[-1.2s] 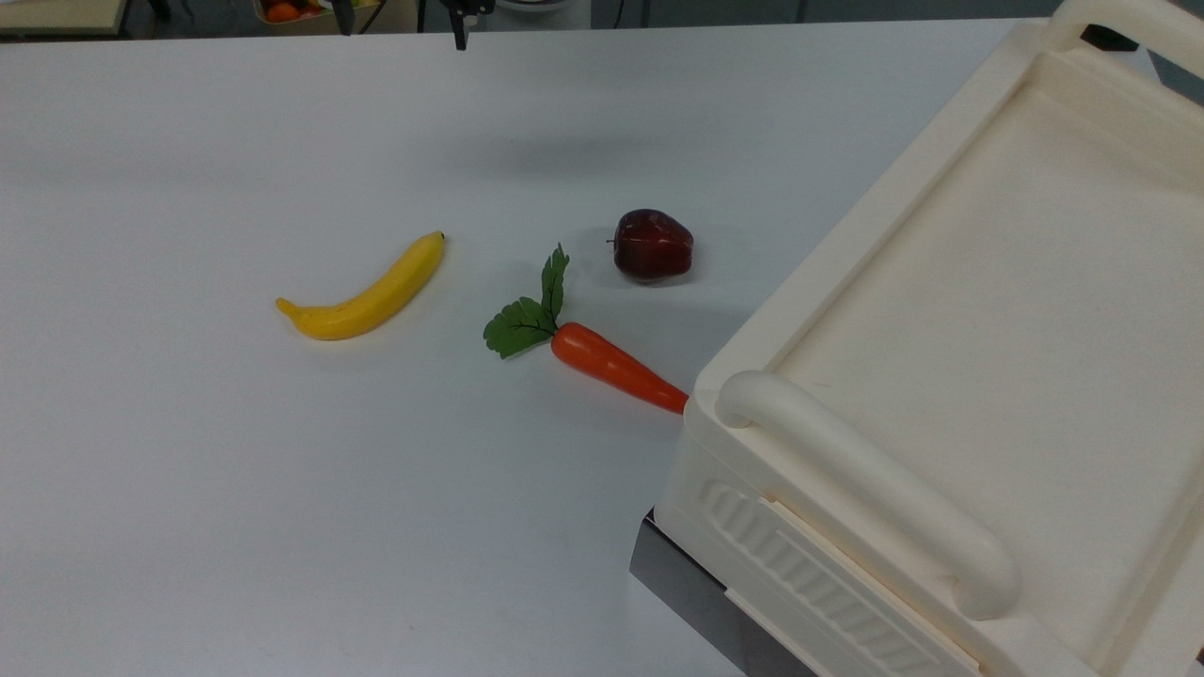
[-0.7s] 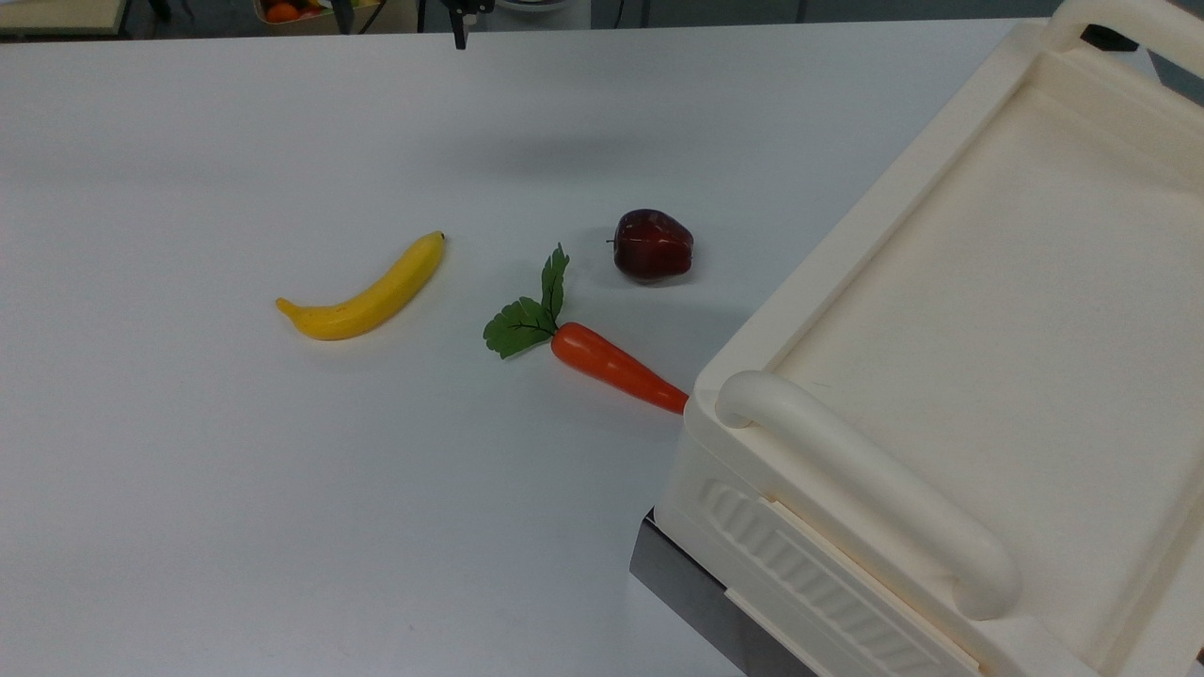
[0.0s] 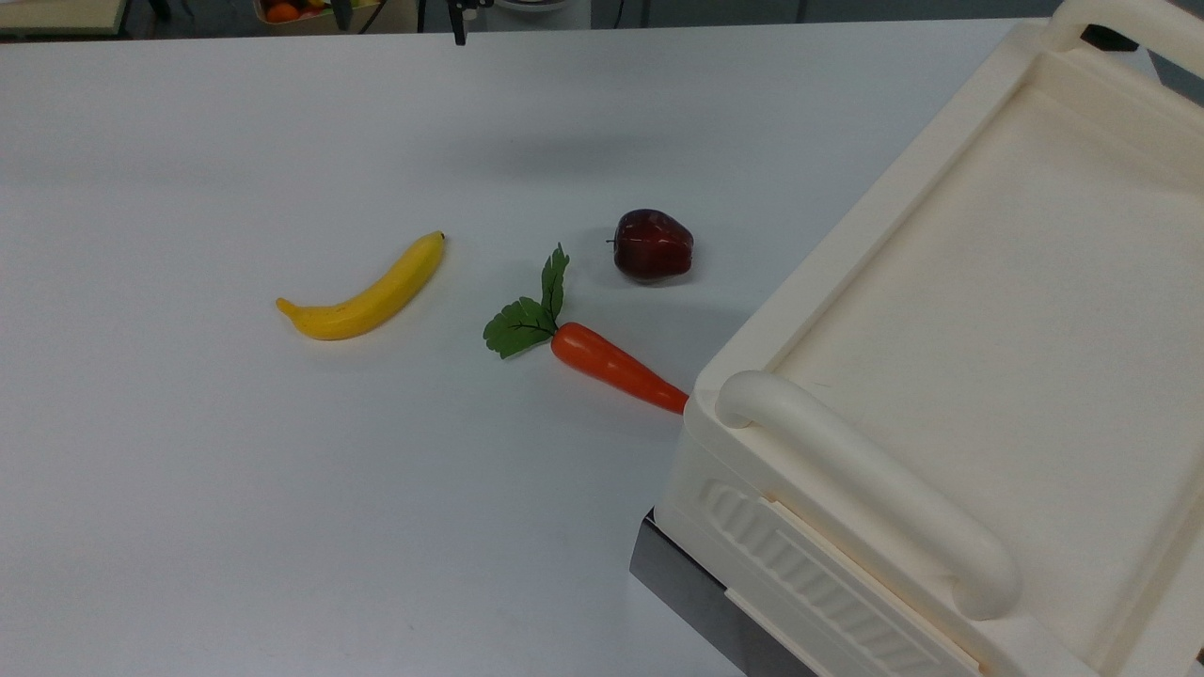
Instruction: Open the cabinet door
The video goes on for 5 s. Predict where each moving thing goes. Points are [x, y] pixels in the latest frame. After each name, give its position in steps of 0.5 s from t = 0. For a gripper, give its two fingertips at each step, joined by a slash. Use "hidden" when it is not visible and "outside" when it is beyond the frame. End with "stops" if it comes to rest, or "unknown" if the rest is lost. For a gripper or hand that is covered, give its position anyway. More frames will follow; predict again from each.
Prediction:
gripper: [356, 26]/[462, 39] [382, 26]/[491, 35] [429, 30]/[541, 33] [483, 29]/[597, 24] [523, 53]/[637, 37] [575, 112]/[682, 79] [673, 139]/[764, 87] [792, 146]/[874, 88] [833, 159]/[902, 104] [863, 162]/[904, 129] [881, 181]/[916, 152]

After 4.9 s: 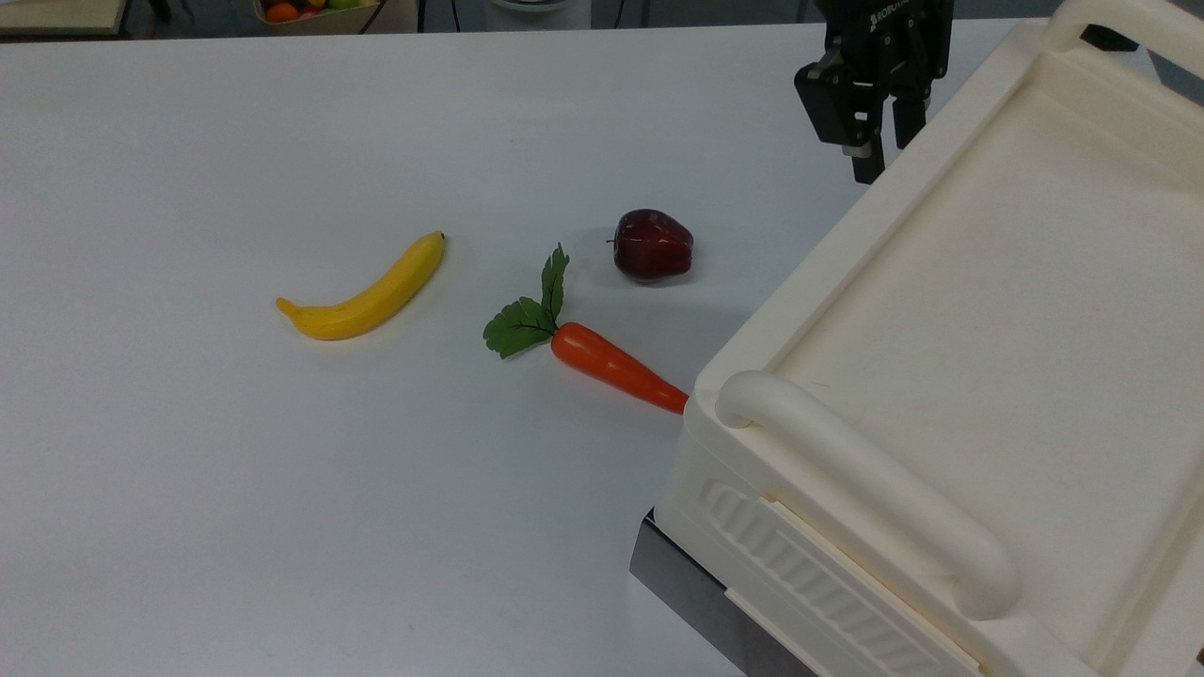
white cabinet door with copper handle: hidden hidden hidden [815, 259] [800, 252] [783, 245] [774, 242] [768, 241] [705, 251] [552, 316] [523, 338]
gripper: [880, 179]/[919, 146] [890, 177]/[911, 160] [900, 170]/[911, 161] [876, 156]/[888, 147] [816, 140]/[849, 115] [702, 85]/[794, 30] [774, 31]/outside [892, 79]/[969, 15] [765, 123]/[860, 67] [611, 96]/[720, 56] [523, 106]/[630, 86]

